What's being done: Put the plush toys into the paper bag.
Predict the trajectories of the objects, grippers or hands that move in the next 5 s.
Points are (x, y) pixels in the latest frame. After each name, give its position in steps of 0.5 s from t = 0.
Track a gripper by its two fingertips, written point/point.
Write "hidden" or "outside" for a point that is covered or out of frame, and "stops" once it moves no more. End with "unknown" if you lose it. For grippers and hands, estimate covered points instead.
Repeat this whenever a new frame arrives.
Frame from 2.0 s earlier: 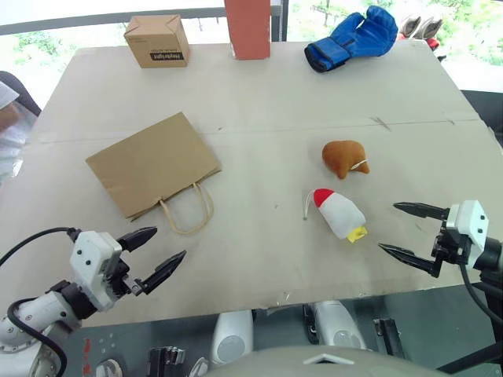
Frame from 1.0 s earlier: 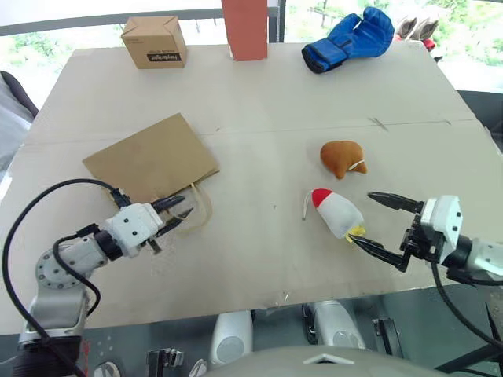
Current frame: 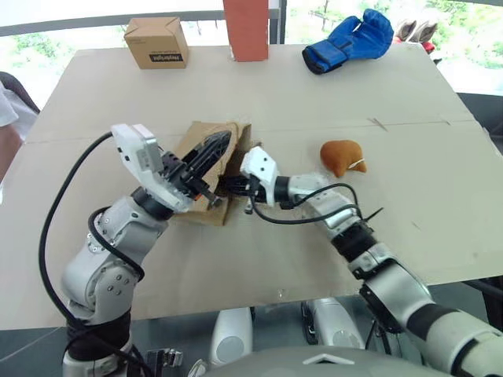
brown paper bag: (201, 173) (206, 173) (203, 163) (209, 170) (217, 175) (221, 174) (218, 176) (217, 174) (216, 172) stops
white plush toy with red and yellow ends: (339, 214) (339, 214) (339, 214) (339, 214) (340, 215) (340, 203) (320, 142) (286, 161) (252, 181) (230, 184) (222, 181)
left gripper: (227, 131)/(231, 134) (209, 103)/(213, 105) (174, 69)/(179, 71) (192, 91)/(196, 92) (206, 105)/(210, 106) (217, 106)/(222, 108) (229, 111)/(233, 112) (232, 115)/(236, 117) (235, 120)/(239, 122) (226, 117)/(230, 119) (215, 111)/(218, 113)
right gripper: (209, 181)/(208, 185) (218, 192)/(217, 195) (221, 188)/(220, 191) (275, 154)/(262, 178) (327, 165)/(308, 192) (335, 182)/(324, 190) (314, 117)/(306, 123) (275, 138)/(269, 145) (235, 159)/(232, 166) (221, 172)/(219, 178) (236, 181)/(234, 186)

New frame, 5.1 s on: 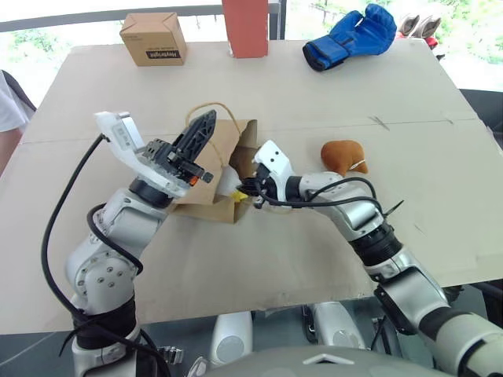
brown paper bag: (212, 170) (212, 170) (213, 170) (212, 167) (210, 169) (208, 171) (204, 175) (200, 186) (197, 187) (211, 167) (202, 187)
white plush toy with red and yellow ends: (221, 180) (210, 179) (213, 180) (213, 177) (209, 179) (206, 181) hidden hidden (198, 195) (214, 174) (205, 193)
brown plush toy: (344, 158) (344, 158) (339, 157) (307, 147) (273, 157) (240, 166) (232, 169) (229, 177) (228, 181) (227, 153) (229, 177)
left gripper: (212, 110)/(216, 112) (213, 115)/(217, 118) (208, 111)/(212, 112) (207, 102)/(211, 104) (210, 106)/(214, 108) (213, 110)/(217, 112) (214, 115)/(217, 117) (214, 123)/(218, 125) (196, 110)/(200, 112) (191, 76)/(196, 79) (192, 97)/(196, 100)
right gripper: (239, 183)/(237, 188) (250, 167)/(242, 180) (336, 137)/(317, 155) (313, 137)/(303, 148) (277, 147)/(269, 157) (241, 157)/(234, 165) (234, 156)/(226, 173) (224, 158)/(215, 190) (270, 159)/(253, 185) (310, 191)/(295, 196) (260, 156)/(258, 158)

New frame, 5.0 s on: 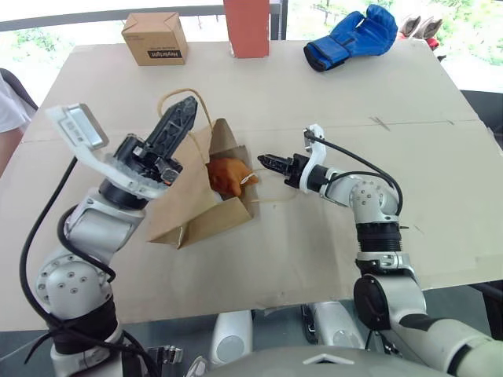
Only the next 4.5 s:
brown paper bag: (202, 187) (202, 186) (203, 182) (219, 170) (223, 179) (215, 181) (211, 177) (218, 172) (239, 166) (260, 160)
white plush toy with red and yellow ends: (205, 193) (204, 194) (207, 192) (229, 182) (232, 190) (226, 190) (215, 187) (207, 185) hidden hidden
brown plush toy: (229, 177) (225, 174) (225, 169) (240, 151) (236, 159) (229, 158) (219, 155) (211, 153) hidden hidden
left gripper: (192, 97)/(196, 100) (174, 103)/(180, 106) (155, 100)/(161, 104) (138, 85)/(146, 90) (159, 132)/(173, 139) (173, 208)/(192, 229) (189, 209)/(216, 231) (198, 201)/(224, 220) (214, 178)/(230, 189) (231, 155)/(237, 159)
right gripper: (260, 156)/(258, 158) (266, 169)/(264, 172) (269, 164)/(266, 166) (279, 108)/(274, 116) (290, 151)/(277, 176) (265, 197)/(261, 215) (227, 200)/(226, 206) (238, 192)/(234, 204) (292, 180)/(280, 204) (345, 167)/(327, 205)

